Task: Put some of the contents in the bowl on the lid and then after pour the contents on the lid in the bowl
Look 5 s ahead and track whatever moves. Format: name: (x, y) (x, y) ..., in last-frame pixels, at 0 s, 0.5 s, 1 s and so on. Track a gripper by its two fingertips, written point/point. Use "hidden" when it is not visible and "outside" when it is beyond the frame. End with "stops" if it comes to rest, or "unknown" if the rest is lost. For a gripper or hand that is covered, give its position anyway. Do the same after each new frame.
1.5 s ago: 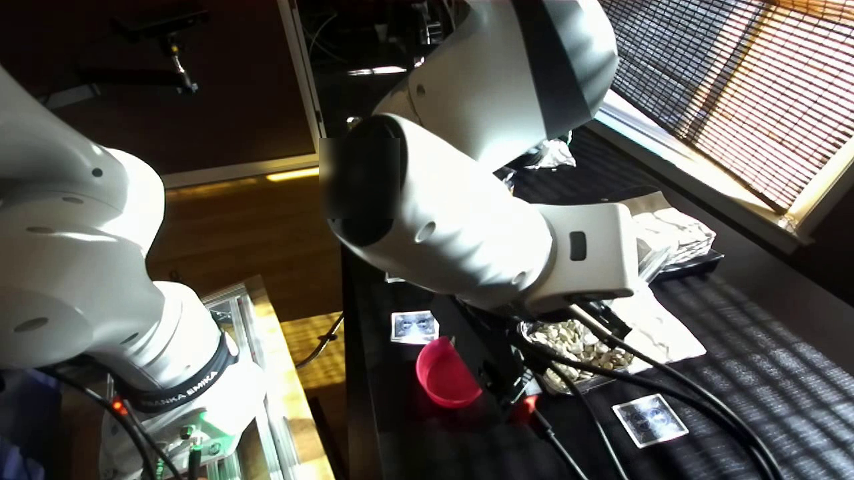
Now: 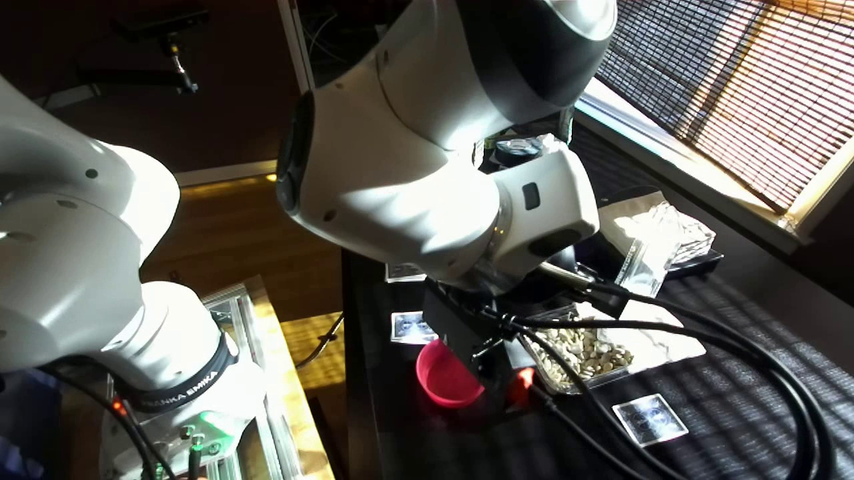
clear plastic lid: (646, 263) (643, 253) (632, 244) (622, 241) (633, 239) (624, 248) (634, 275) (630, 283) (614, 283) (586, 279) (564, 277)
gripper: (610, 302)/(610, 302) (600, 296)/(599, 296) (606, 283)/(605, 283) (590, 274)/(589, 274) (606, 268)/(605, 268) (594, 285)/(593, 285) (593, 307)/(592, 306) (593, 312)/(593, 312) (572, 304)/(572, 303) (546, 295)/(545, 294) (512, 267)/(511, 266)

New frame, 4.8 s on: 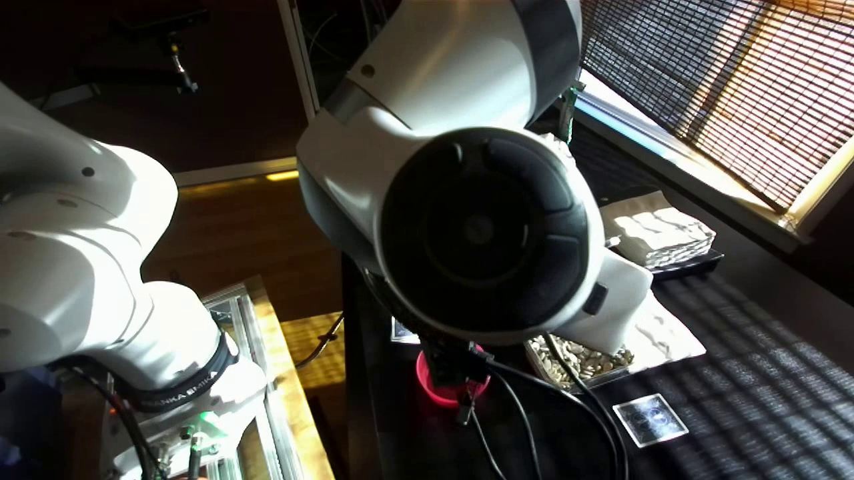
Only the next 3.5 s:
clear plastic lid: (570, 277) hidden hidden hidden hidden hidden hidden (502, 276)
gripper: (525, 279)/(525, 278) (485, 256)/(485, 255) (460, 274)/(460, 274) (464, 289)/(464, 288) (480, 287)/(479, 286) (495, 296)/(490, 282) (533, 319)/(520, 281) (531, 310)/(509, 265)

